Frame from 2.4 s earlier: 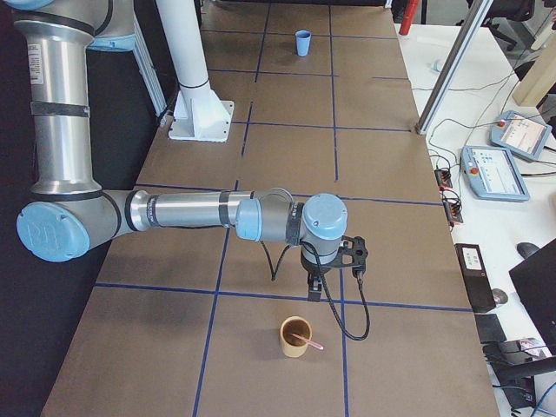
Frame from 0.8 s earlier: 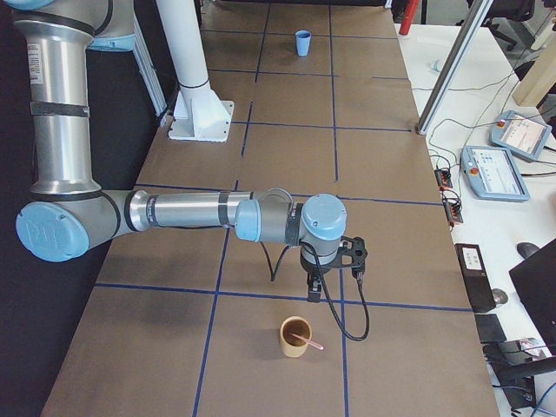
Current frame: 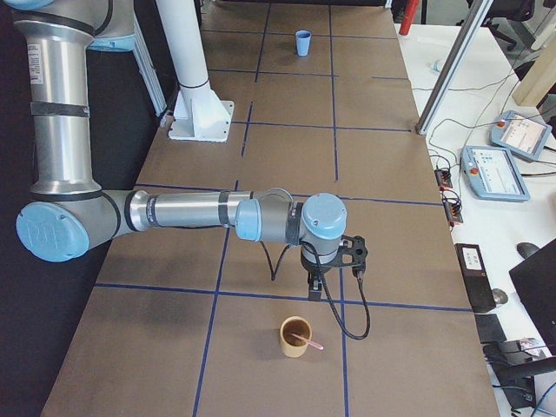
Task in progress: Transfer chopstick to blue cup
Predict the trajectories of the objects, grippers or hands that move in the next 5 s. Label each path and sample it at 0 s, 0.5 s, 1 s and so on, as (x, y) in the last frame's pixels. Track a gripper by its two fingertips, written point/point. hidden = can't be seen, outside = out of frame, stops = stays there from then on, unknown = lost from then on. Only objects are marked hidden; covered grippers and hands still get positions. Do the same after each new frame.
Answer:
blue cup: (303, 43) (303, 43) (303, 43) (303, 43) (303, 43) (303, 42) (304, 42) (305, 60) (307, 78) (303, 95) (300, 109)
robot's left gripper: outside (306, 9)/(306, 16) (302, 22)/(303, 29) (299, 30)/(300, 36) (300, 33)/(300, 38) (300, 36)/(300, 36) (302, 31)/(302, 31) (310, 37)/(311, 37) (301, 69)/(302, 70) (297, 94)/(297, 95) (293, 102)/(293, 102)
robot's right gripper: (315, 262)/(313, 294) (315, 261)/(314, 293) (315, 261)/(314, 293) (315, 261)/(314, 293) (315, 261)/(314, 293) (316, 260)/(315, 293) (318, 256)/(318, 288) (325, 240)/(324, 271) (325, 235)/(324, 265) stops

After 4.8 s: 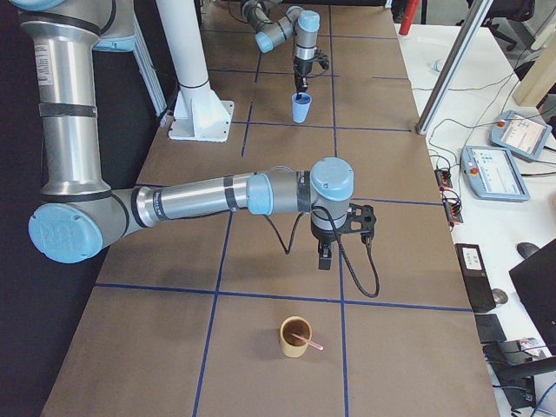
robot's left gripper: (294, 100)/(294, 100) (294, 106)/(294, 107) (294, 103)/(296, 109) (295, 87)/(299, 97) (292, 64)/(294, 73) stops
robot's right gripper: (325, 234)/(324, 264) (325, 234)/(324, 264) (326, 234)/(324, 264) (325, 235)/(324, 265) (311, 250)/(311, 280) (298, 286)/(296, 319) (302, 313)/(300, 348) (311, 320)/(308, 355) (319, 326)/(317, 352) (319, 330)/(318, 352) (324, 335)/(324, 348)

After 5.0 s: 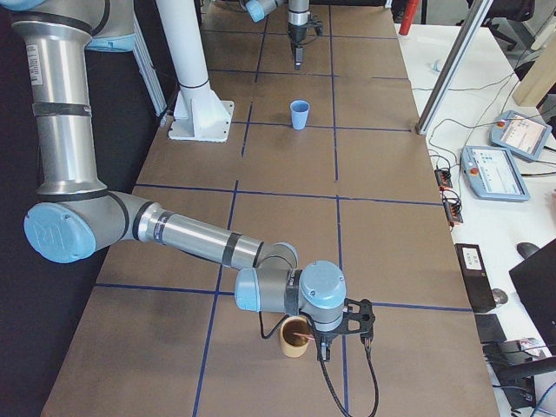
pink chopstick: (308, 337) (307, 342) (307, 348) (308, 352) (313, 347) (313, 321) (334, 264) (343, 202) (341, 143) (336, 90) (313, 78)
tan wooden cup: (295, 337) (292, 342) (289, 347) (287, 351) stops
robot's left gripper: (290, 62)/(293, 72) (290, 63)/(293, 73) (289, 63)/(292, 73) (289, 63)/(292, 72) (289, 63)/(292, 72) (289, 63)/(292, 72) (292, 58)/(295, 67) (304, 42)/(305, 52) (314, 17)/(314, 27) outside/(315, 7) outside
robot's right gripper: (324, 335)/(324, 348) (326, 342)/(326, 348) (327, 346)/(327, 350) (335, 346)/(335, 349) (347, 342)/(347, 346) (343, 318)/(342, 322) (363, 255)/(363, 259) (388, 164)/(388, 166) (377, 111)/(377, 113) (357, 76)/(357, 78) (331, 63)/(331, 64)

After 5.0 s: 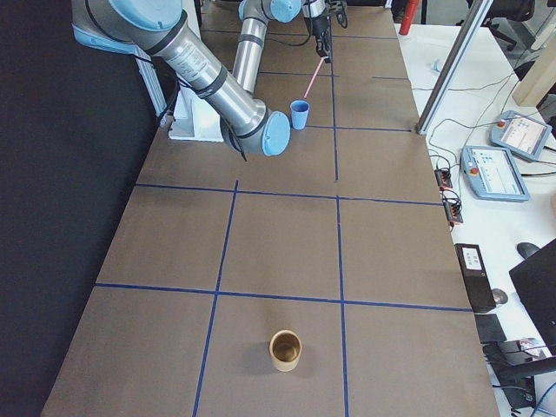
pink chopstick: (314, 78) (304, 88) (306, 95) (309, 102) hidden hidden hidden (310, 104) stops
robot's left gripper: outside outside outside outside outside outside outside stops
robot's right gripper: (331, 62)/(331, 64) (317, 72)/(317, 74) (314, 74)/(313, 78) (318, 65)/(316, 78) (331, 86)/(331, 101) (336, 128)/(341, 147) (332, 178)/(339, 203) (327, 206)/(329, 233) (314, 241)/(316, 270) (299, 263)/(298, 294) (298, 266)/(297, 297)

